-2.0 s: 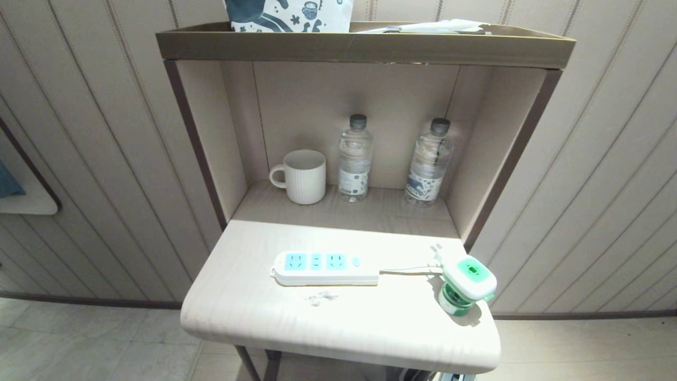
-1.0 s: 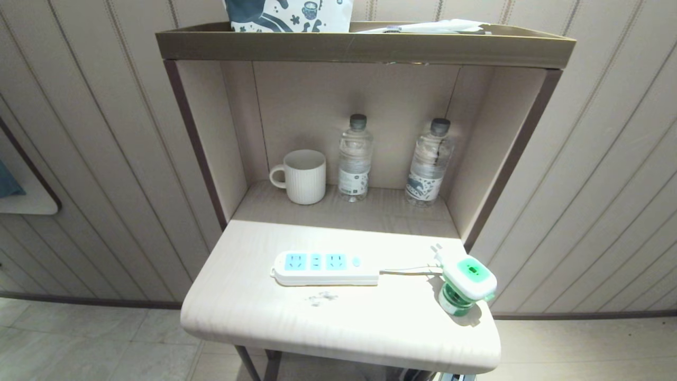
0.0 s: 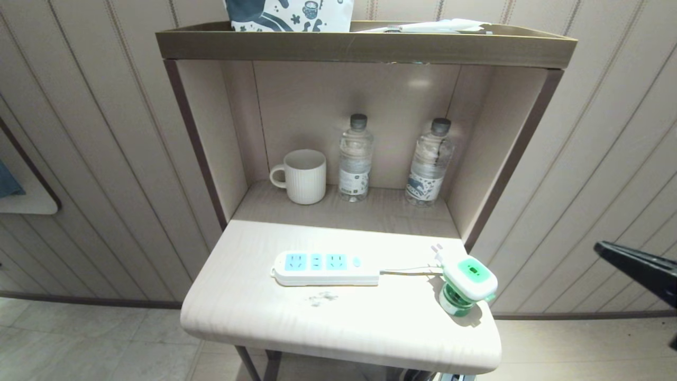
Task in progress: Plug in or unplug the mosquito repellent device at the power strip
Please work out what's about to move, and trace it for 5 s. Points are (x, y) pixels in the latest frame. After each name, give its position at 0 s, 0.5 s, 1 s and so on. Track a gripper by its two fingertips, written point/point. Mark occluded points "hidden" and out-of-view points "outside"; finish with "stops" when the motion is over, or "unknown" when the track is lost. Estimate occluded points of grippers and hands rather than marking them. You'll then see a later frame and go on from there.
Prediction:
black robot gripper: (594, 248)/(602, 242) (550, 254)/(569, 245) (506, 261)/(535, 248) (466, 270)/(505, 253) (442, 285)/(490, 264) (432, 287)/(483, 266) (427, 281)/(478, 262) (423, 276)/(473, 257) (420, 271)/(470, 254) (417, 268)/(467, 252) (427, 263)/(462, 253)

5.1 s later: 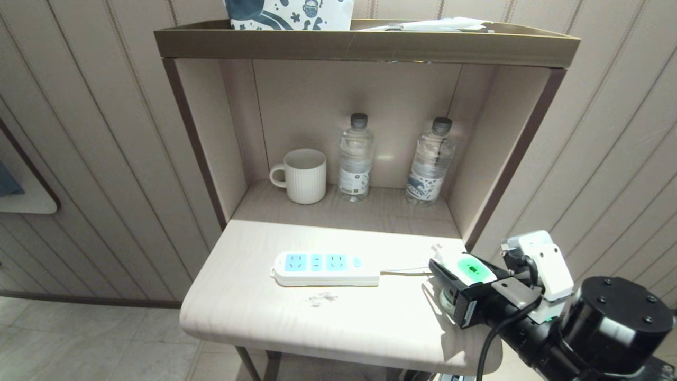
green and white mosquito repellent device: (463, 278) (486, 259) (508, 239) (535, 218) (609, 218) (636, 259) (614, 288) (597, 302) (590, 315) (582, 327) (576, 332)
black robot gripper: (429, 261)/(460, 253) (449, 240)/(480, 232) (468, 220)/(499, 212) (490, 198)/(521, 191) (549, 200)/(574, 189) (567, 248)/(586, 231) (542, 284)/(557, 265) (531, 299)/(544, 279) (523, 311)/(537, 290) (515, 323)/(529, 302) (509, 328)/(523, 306)

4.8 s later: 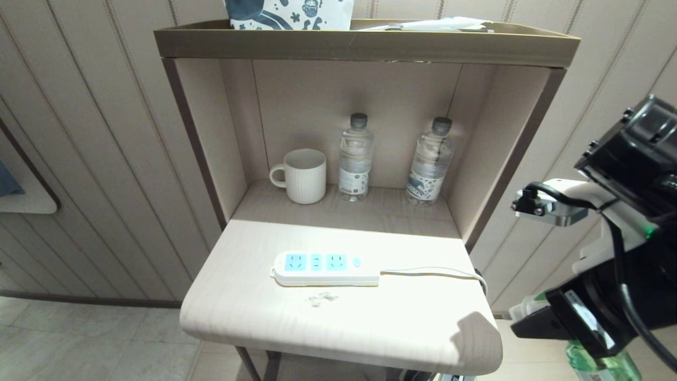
green and white mosquito repellent device: (579, 333) (574, 330) (577, 304) (586, 298) (582, 305) (581, 305) (570, 305) (556, 309) (538, 322) (520, 336) (510, 341)
black robot gripper: (512, 329)/(526, 307) (506, 325)/(520, 303) (509, 299)/(524, 278) (520, 292)/(534, 272) (517, 300)/(530, 280) (515, 302)/(529, 282) (507, 303)/(520, 283) (495, 305)/(509, 286) (480, 316)/(492, 297) (464, 327)/(475, 309) (454, 333)/(465, 315)

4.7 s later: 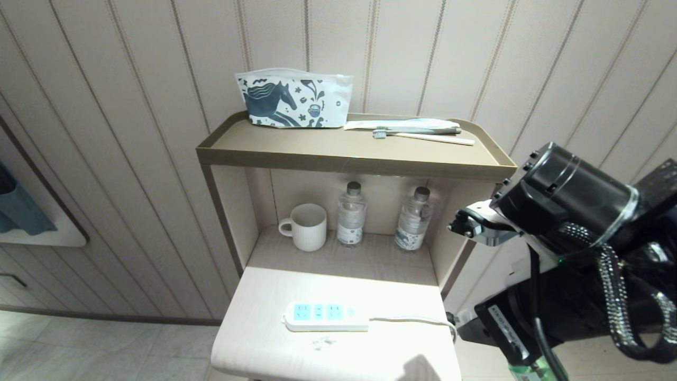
green and white mosquito repellent device: (512, 342) (507, 341) (502, 340) (495, 340) (487, 340) (473, 334) (447, 304) (444, 288) (445, 293) (434, 303) (420, 318)
black robot gripper: (457, 332)/(468, 314) (451, 333)/(462, 315) (446, 333)/(457, 316) (440, 334)/(451, 317) (434, 335)/(445, 318) (424, 328)/(436, 312) (406, 294)/(422, 282) (406, 280)/(425, 270) (408, 287)/(429, 277) (402, 302)/(427, 291) (392, 319)/(424, 312)

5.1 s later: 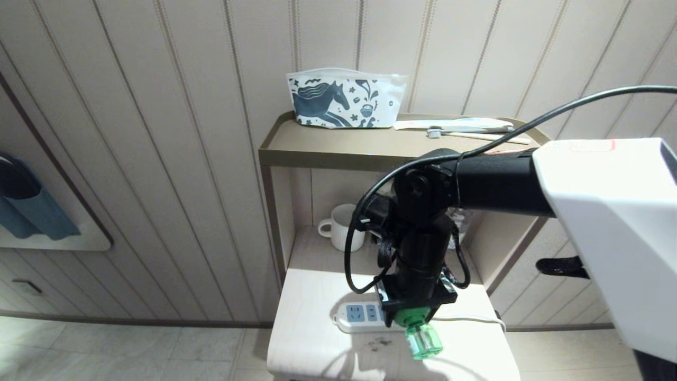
green and white mosquito repellent device: (416, 324) (408, 317) (409, 314) (408, 313) (404, 313) (402, 312) stops
black robot gripper: (387, 325)/(423, 321) (383, 318)/(418, 316) (385, 314)/(419, 311) (385, 313)/(417, 309) (382, 314)/(413, 309) (380, 312)/(411, 308) stops

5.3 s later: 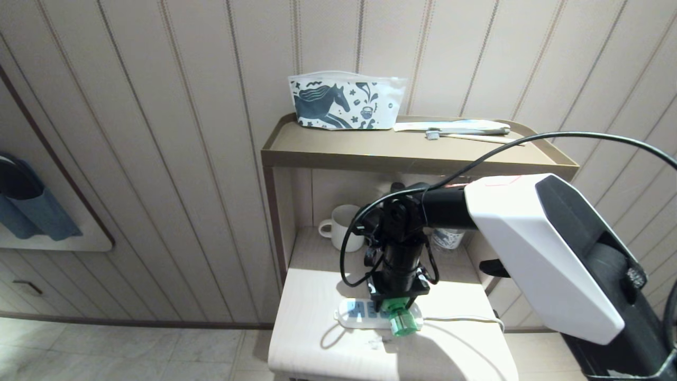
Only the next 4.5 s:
black robot gripper: (377, 311)/(408, 308) (377, 311)/(408, 309) (377, 312)/(408, 310) (377, 311)/(412, 309) (376, 311)/(420, 309) (374, 312)/(422, 309) (372, 310)/(420, 308) (370, 306)/(419, 304) (368, 298)/(419, 299) (372, 289)/(417, 289)

